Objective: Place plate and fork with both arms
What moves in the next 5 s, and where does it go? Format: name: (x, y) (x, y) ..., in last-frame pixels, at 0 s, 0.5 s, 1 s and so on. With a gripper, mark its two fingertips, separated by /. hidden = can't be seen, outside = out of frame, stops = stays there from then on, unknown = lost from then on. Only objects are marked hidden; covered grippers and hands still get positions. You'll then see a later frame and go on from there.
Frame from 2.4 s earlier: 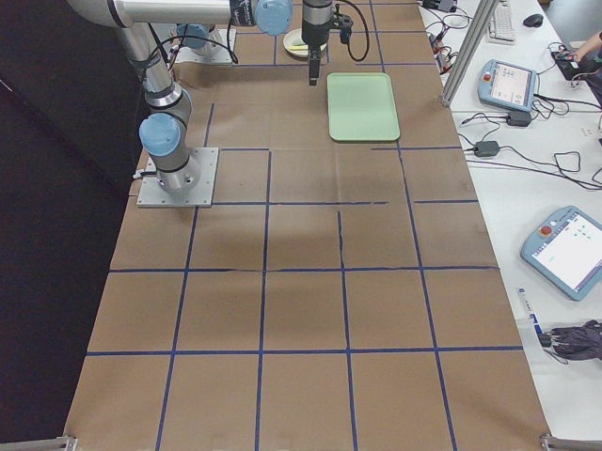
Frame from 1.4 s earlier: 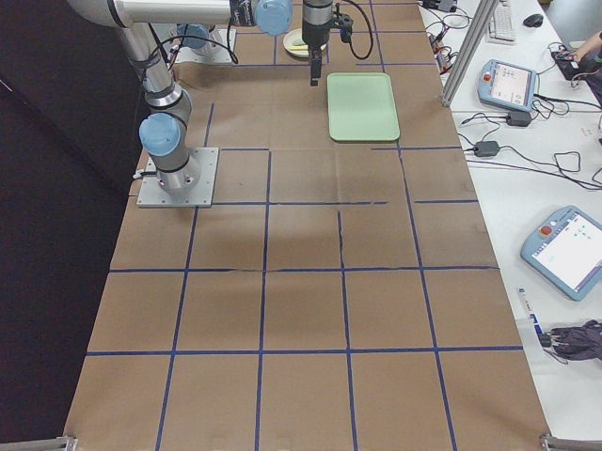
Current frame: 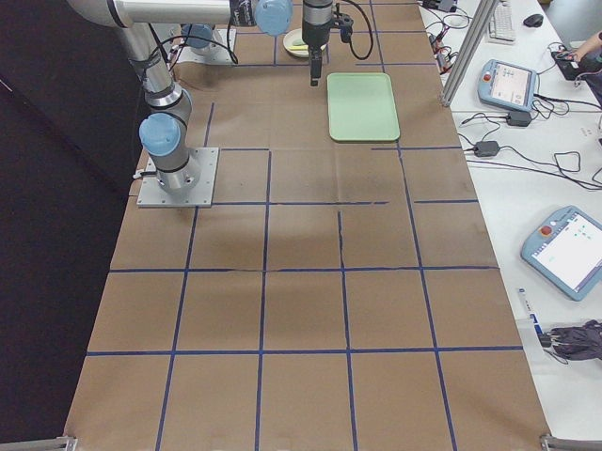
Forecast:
robot's left gripper: outside outside outside (311, 4)/(306, 10) (314, 18)/(310, 22) (310, 25)/(307, 28) stops

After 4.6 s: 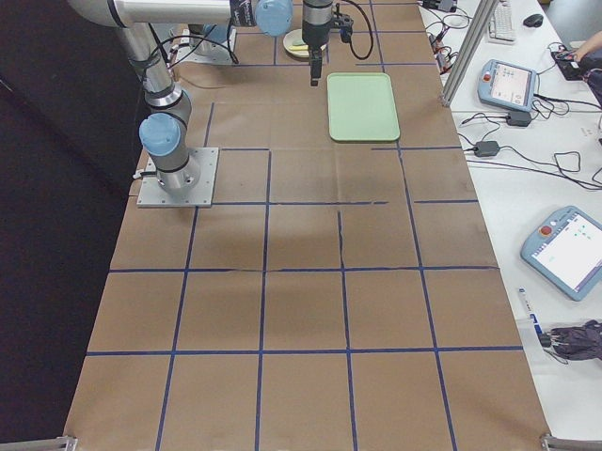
white round plate: (305, 42) (314, 43) (323, 44) (339, 60) (356, 80) (360, 89) (362, 97) stops
yellow plastic fork: (306, 48) (314, 49) (323, 50) (339, 67) (356, 87) (360, 96) (362, 103) stops
pale green spoon: (308, 41) (316, 42) (325, 43) (341, 60) (359, 79) (362, 88) (364, 96) stops
robot's left gripper: (308, 30)/(308, 31) (311, 28)/(311, 28) (320, 29)/(320, 29) (338, 39)/(338, 39) (355, 61)/(355, 61) (358, 76)/(358, 76) (361, 80)/(361, 80) (362, 81)/(362, 81) (363, 81)/(363, 82) (363, 82)/(363, 83) (363, 65)/(363, 71)

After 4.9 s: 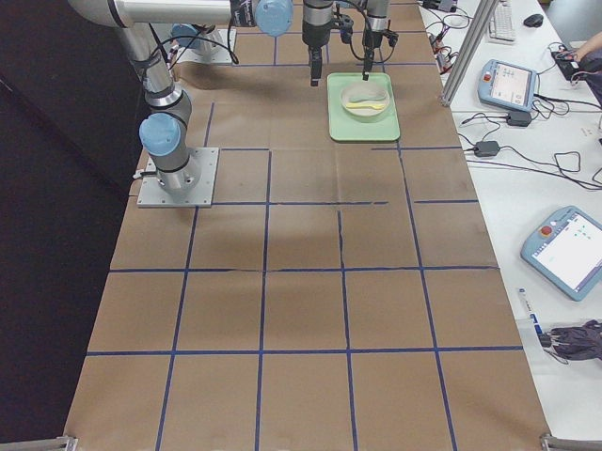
robot's left gripper: (364, 74)/(364, 78) (349, 27)/(348, 36) outside/(308, 2) outside outside outside outside outside stops
robot's right gripper: (312, 67)/(313, 85) (314, 66)/(315, 84) (320, 67)/(321, 86) (328, 69)/(330, 87) (344, 66)/(347, 84) (358, 63)/(361, 80) (363, 69)/(364, 85) (364, 80)/(364, 93) (364, 89)/(364, 97) (363, 96)/(363, 103) (361, 101)/(361, 108)

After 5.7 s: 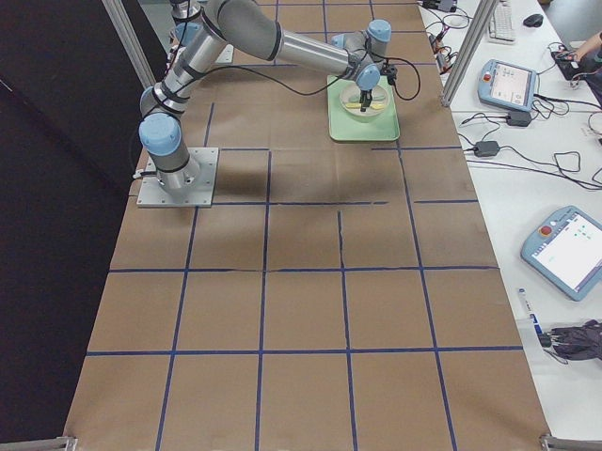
yellow plastic fork: (365, 105) (365, 105) (365, 105) (365, 105) (366, 103) (367, 94) (365, 98) (363, 112) (364, 126) stops
robot's right gripper: (361, 103)/(362, 111) (362, 104)/(363, 111) (363, 103)/(363, 109) (363, 105)/(363, 107) (364, 103)/(364, 106) (365, 93)/(365, 96) (362, 96)/(362, 99) (360, 115)/(361, 117) (362, 126)/(362, 128) (363, 127)/(363, 131) (366, 116)/(367, 129)

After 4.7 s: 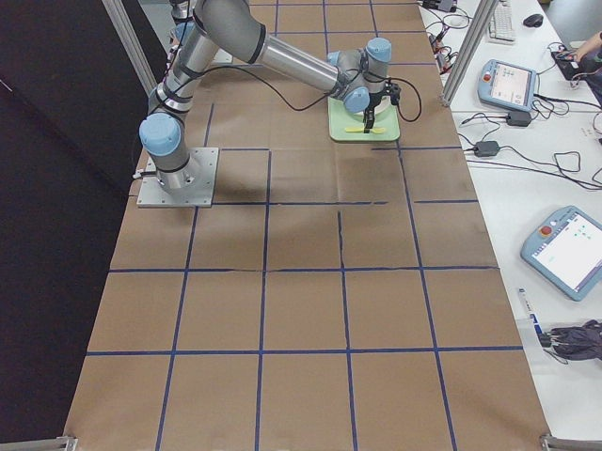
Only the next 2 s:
robot's right gripper: (364, 124)/(365, 132) (365, 108)/(367, 124) (349, 94)/(352, 112) (322, 72)/(323, 90) (307, 70)/(307, 88)

